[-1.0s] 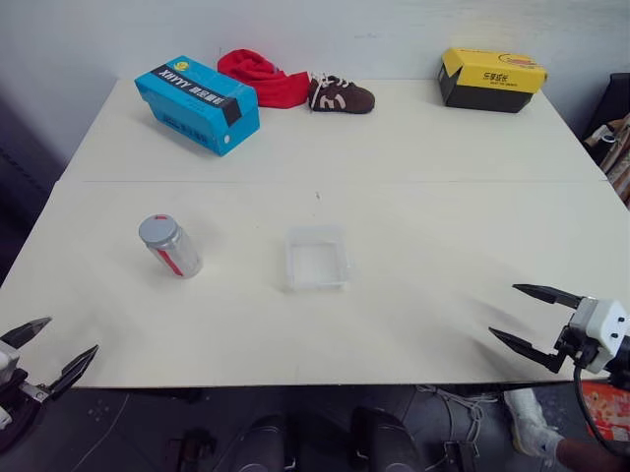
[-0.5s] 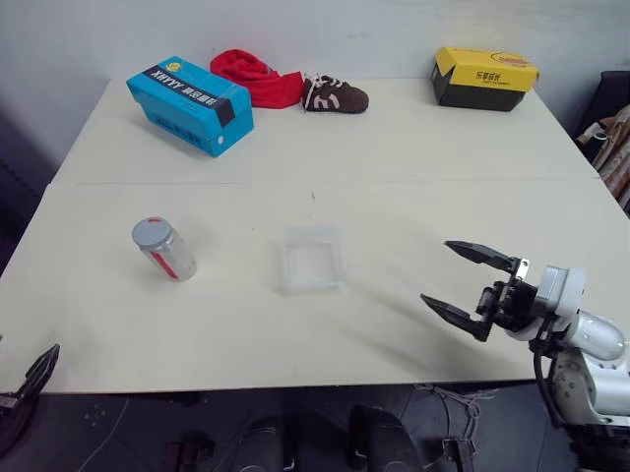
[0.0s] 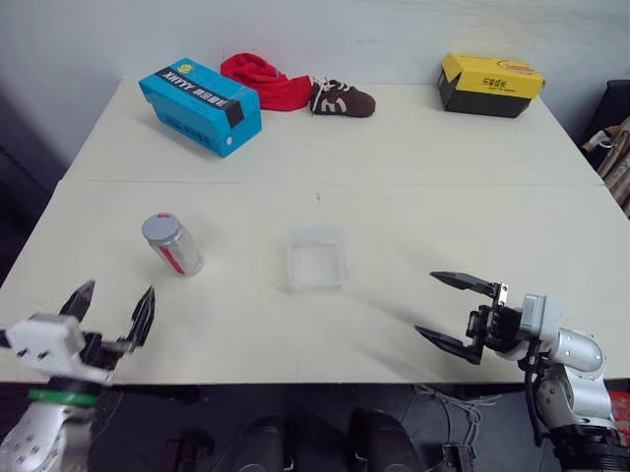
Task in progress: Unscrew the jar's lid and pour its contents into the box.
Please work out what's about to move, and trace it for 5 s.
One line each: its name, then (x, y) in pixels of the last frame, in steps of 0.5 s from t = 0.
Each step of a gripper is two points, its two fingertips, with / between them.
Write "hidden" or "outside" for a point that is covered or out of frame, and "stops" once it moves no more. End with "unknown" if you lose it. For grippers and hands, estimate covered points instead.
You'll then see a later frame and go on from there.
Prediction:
silver jar with red label: (176, 248) (175, 248) (175, 248) (238, 252) (301, 256) (316, 255) (324, 268) (322, 258) (327, 255) (326, 254) (322, 255)
gray jar lid: (160, 227) (159, 228) (159, 227) (230, 228) (301, 228) (316, 228) (326, 246) (323, 231) (329, 225) (329, 224) (324, 227)
left gripper: (94, 279)/(153, 285) (126, 252)/(182, 255) (150, 230)/(205, 233) (231, 228)/(265, 247) (313, 227)/(326, 262) (329, 224)/(334, 268) (338, 238)/(346, 286) (338, 229)/(346, 270) (345, 227)/(352, 264) (343, 226)/(351, 262) (339, 228)/(346, 264)
right gripper: (429, 273)/(413, 325) (432, 288)/(416, 339) (436, 301)/(418, 352) (371, 244)/(353, 298) (306, 187)/(288, 243) (303, 197)/(290, 245) (305, 225)/(302, 276) (319, 194)/(320, 255) (308, 184)/(299, 241) (311, 188)/(304, 242) (332, 195)/(327, 247)

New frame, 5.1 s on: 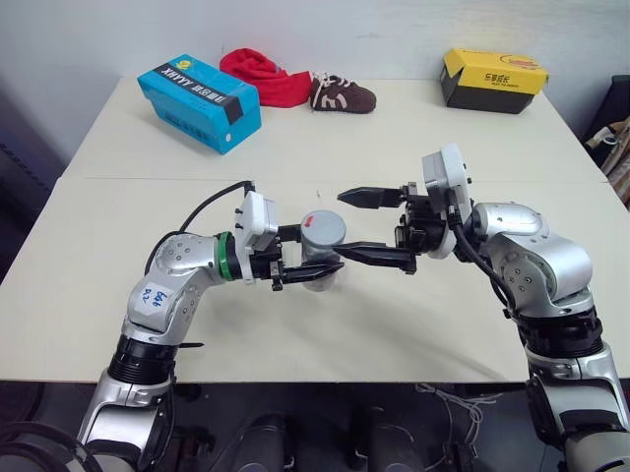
silver jar with red label: (321, 256) (322, 260) (323, 262) (322, 261) (321, 261) (294, 220) (268, 181) (284, 175) (313, 171) (257, 182) (162, 221)
gray jar lid: (323, 228) (324, 233) (332, 226) (350, 200) (367, 174) (471, 259) (474, 267) hidden hidden hidden hidden
small brown pellet: hidden hidden hidden hidden hidden hidden hidden hidden (322, 225) (299, 277) (300, 277)
left gripper: (338, 229)/(345, 265) (338, 232)/(345, 269) (339, 235)/(346, 273) (338, 236)/(345, 274) (337, 237)/(344, 274) (310, 200)/(318, 228) (283, 163)/(290, 191) (304, 173)/(313, 187) (336, 183)/(342, 179) (259, 178)/(283, 184) (145, 205)/(183, 212)
right gripper: (337, 197)/(332, 248) (327, 196)/(324, 251) (320, 192)/(319, 244) (335, 176)/(337, 211) (350, 159)/(354, 179) (470, 244)/(450, 259) (452, 240)/(431, 281) (429, 249)/(409, 291) (423, 253)/(401, 291) (415, 244)/(394, 289) (402, 242)/(384, 295)

